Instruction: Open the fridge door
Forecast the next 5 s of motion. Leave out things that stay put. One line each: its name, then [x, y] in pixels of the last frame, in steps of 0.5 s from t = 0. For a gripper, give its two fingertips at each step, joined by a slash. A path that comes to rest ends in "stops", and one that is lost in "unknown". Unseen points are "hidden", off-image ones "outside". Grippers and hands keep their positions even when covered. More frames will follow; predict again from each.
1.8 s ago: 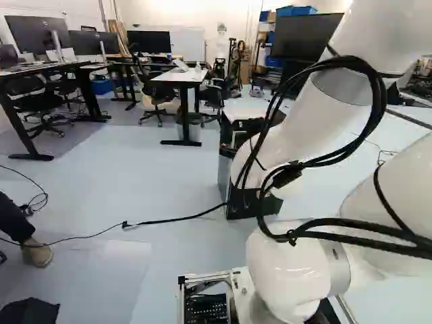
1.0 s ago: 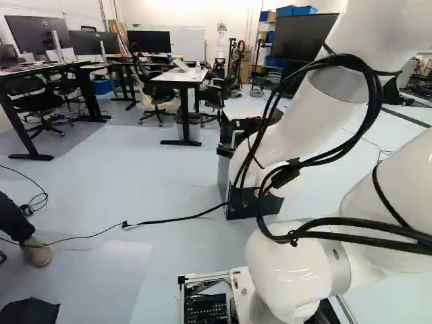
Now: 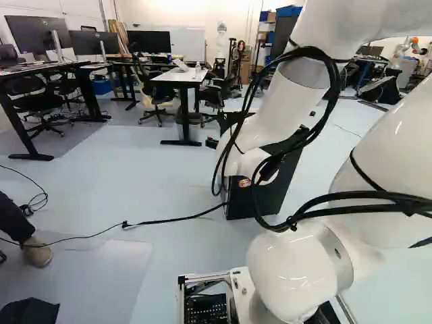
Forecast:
robot gripper: [234, 120]/[258, 130] [232, 122]/[250, 136] [230, 123]/[242, 142] [228, 125]/[235, 147] [226, 127]/[229, 150] [225, 128]/[225, 152] [225, 128]/[224, 153] [228, 128]/[226, 152] [233, 128]/[231, 152] [239, 129]/[236, 152] [246, 133]/[242, 156]

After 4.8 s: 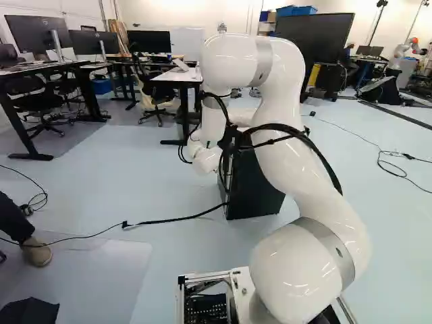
black mini fridge door: [262, 174] [264, 179] [266, 185] [274, 192] [286, 197] [294, 199] [300, 200] [306, 200] [313, 199] [320, 197] [326, 195]
long black cable: [125, 225] [125, 225] [125, 225] [125, 225] [127, 227] [130, 232] [131, 236] [131, 236] [132, 236] [140, 239] [148, 241]
robot gripper: [242, 130]/[239, 153] [251, 137]/[247, 161] [260, 145]/[255, 168] [278, 155]/[271, 180] [302, 165]/[294, 190] [319, 169]/[309, 195] [325, 169]/[315, 195] [334, 168]/[325, 194] [346, 167]/[337, 193] [359, 167]/[350, 193] [370, 167]/[362, 192]

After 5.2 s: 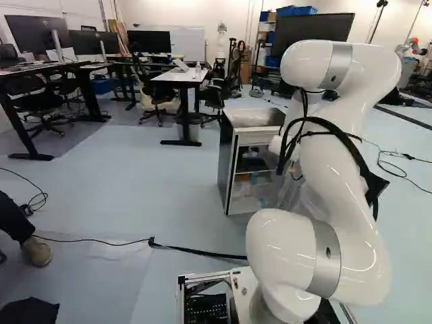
long black cable: [151, 241] [156, 248] [154, 254] stops
robot gripper: [374, 167]/[367, 192] [380, 168]/[374, 194] [375, 169]/[372, 194] [363, 163]/[359, 188] [351, 156]/[346, 182] [336, 152]/[334, 177] [321, 148]/[323, 173] [308, 144]/[316, 167] [296, 141]/[308, 160] [282, 137]/[301, 153] [266, 129]/[291, 139]

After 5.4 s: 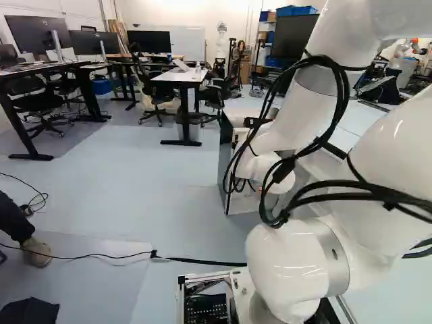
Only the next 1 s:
robot gripper: [257, 124]/[286, 129] [252, 124]/[282, 127] [248, 124]/[278, 124]

